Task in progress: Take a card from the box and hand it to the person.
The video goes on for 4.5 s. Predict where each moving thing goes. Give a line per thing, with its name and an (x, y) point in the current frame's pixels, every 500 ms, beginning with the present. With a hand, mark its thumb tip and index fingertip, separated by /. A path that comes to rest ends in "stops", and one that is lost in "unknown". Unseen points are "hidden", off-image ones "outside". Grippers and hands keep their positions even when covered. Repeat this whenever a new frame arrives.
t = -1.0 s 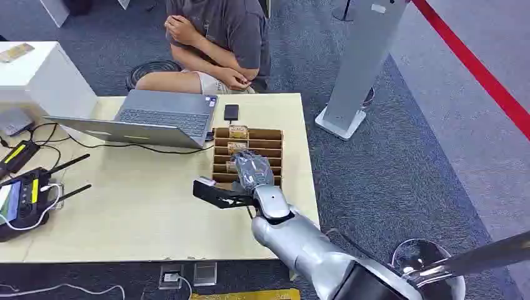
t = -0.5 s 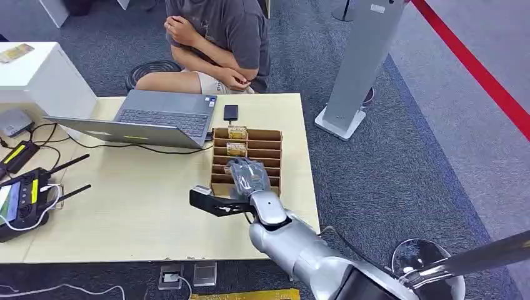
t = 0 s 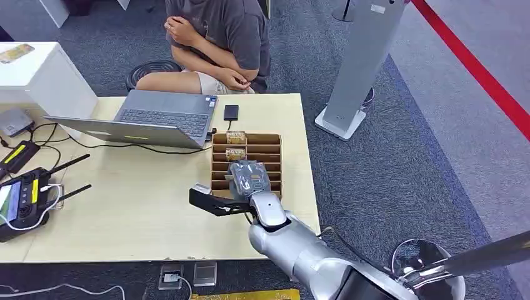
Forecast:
small yellow printed card: (234, 176) (234, 181) hidden hidden hidden (247, 93) (239, 75) (195, 63) (150, 52) (123, 45)
gray robot hand: (231, 181)/(230, 171) (230, 181)/(229, 173) (225, 173)/(225, 164) (221, 164)/(220, 155) (221, 138)/(223, 130) (246, 97)/(247, 89) (254, 90)/(259, 78) (249, 108)/(264, 85) (244, 126)/(269, 93) (241, 137)/(272, 97)
human hand on the left: (247, 81)/(249, 85) (247, 81)/(249, 85) (244, 80)/(246, 84) (240, 79)/(243, 84) (238, 77)/(240, 84) (242, 78)/(243, 84) (229, 73)/(229, 79) (189, 60)/(188, 64) (150, 46)/(146, 50) (127, 38)/(121, 41)
human hand on the right: (172, 17)/(167, 19) (172, 17)/(167, 19) (190, 45)/(191, 48) (209, 73)/(214, 77) (223, 95)/(237, 101) (238, 93)/(248, 93) (241, 87)/(249, 84) (227, 81)/(232, 81) (213, 76)/(214, 79) (205, 72)/(204, 78)

